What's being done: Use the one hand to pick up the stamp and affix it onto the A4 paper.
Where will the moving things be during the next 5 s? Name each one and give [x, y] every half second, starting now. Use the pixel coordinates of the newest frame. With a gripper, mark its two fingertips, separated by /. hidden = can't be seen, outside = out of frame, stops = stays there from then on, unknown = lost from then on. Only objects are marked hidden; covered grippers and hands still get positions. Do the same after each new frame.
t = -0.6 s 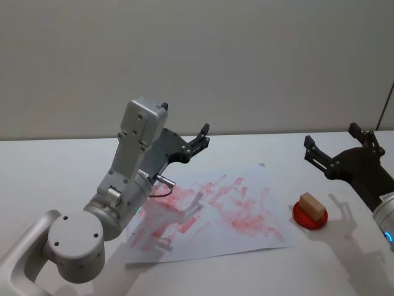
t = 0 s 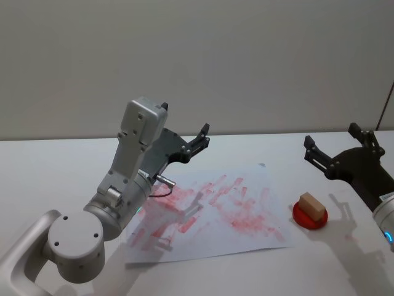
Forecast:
wooden block stamp: [312, 207] [312, 207] [312, 207] [312, 207] [312, 207] [312, 207] [312, 207] [312, 206] [314, 202] [307, 186] [282, 164]
robot's right gripper: [307, 141]/[349, 129] [307, 141]/[349, 129] [320, 152]/[362, 140] [326, 185]/[367, 174] [312, 206]/[349, 193] [306, 214]/[341, 199] [300, 208]/[331, 195] [305, 203]/[321, 196] [309, 201]/[317, 198] [306, 182]/[314, 178] [274, 158]/[282, 153]

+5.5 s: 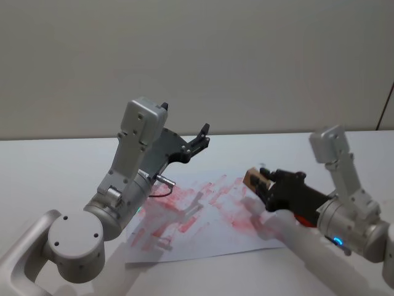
wooden block stamp: [257, 182] [251, 208] [249, 205] [248, 203] [274, 196] [300, 189] [326, 183] [323, 191] [318, 197] [317, 202] [317, 202]
robot's right gripper: [252, 182]/[259, 177] [245, 204]/[251, 199] [242, 210]/[248, 205] [241, 199]/[248, 193] [255, 160]/[262, 155] [300, 159]/[309, 155] [321, 182]/[329, 178] [319, 191]/[328, 187] [312, 195]/[320, 191] [304, 197]/[320, 189] [296, 202]/[327, 187]

